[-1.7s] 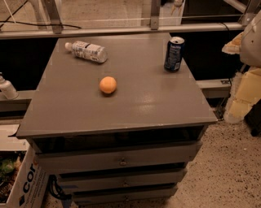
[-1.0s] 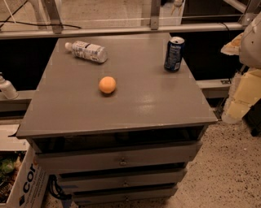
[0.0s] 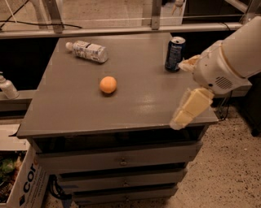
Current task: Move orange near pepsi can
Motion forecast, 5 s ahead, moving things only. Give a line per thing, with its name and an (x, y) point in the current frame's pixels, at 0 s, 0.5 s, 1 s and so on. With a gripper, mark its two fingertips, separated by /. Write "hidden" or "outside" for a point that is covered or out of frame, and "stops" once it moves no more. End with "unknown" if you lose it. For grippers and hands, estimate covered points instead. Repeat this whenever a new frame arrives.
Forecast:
robot gripper: (175, 126)/(180, 65) (149, 124)/(157, 71) (136, 122)/(146, 74) (131, 121)/(143, 74) (132, 121)/(144, 74) (133, 121)/(145, 73) (128, 115)/(143, 69) (121, 109)/(139, 65) (115, 108)/(134, 65) (108, 106)/(128, 65) (103, 106)/(123, 66)

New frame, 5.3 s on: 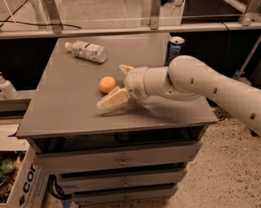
orange: (108, 85) (108, 85) (107, 86) (110, 88) (122, 88) (135, 89) (158, 91) (159, 87) (161, 76) (167, 68) (176, 67)
robot gripper: (99, 106)/(121, 67) (96, 106)/(117, 68) (95, 101)/(111, 73) (99, 95)/(110, 77) (112, 95)/(122, 78) (125, 94)/(134, 79) (148, 94)/(158, 81) (149, 90)/(159, 77) (151, 80)/(162, 67) (157, 71)/(168, 59) (166, 70)/(177, 58)

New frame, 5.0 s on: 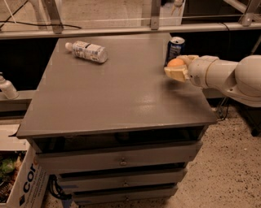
orange: (176, 67) (178, 67) (179, 66) (175, 67) (172, 67) stops
blue pepsi can: (174, 54) (174, 54) (174, 54) (171, 51) (169, 50) stops
robot gripper: (166, 70)/(177, 58) (168, 70)/(180, 58) (169, 69)/(181, 58) (165, 69)/(178, 58) (162, 69)/(175, 58) (162, 69)/(174, 59) (161, 69)/(174, 58) (157, 77)/(186, 55) (157, 78)/(194, 52) (160, 78)/(196, 51) (162, 80)/(197, 50)

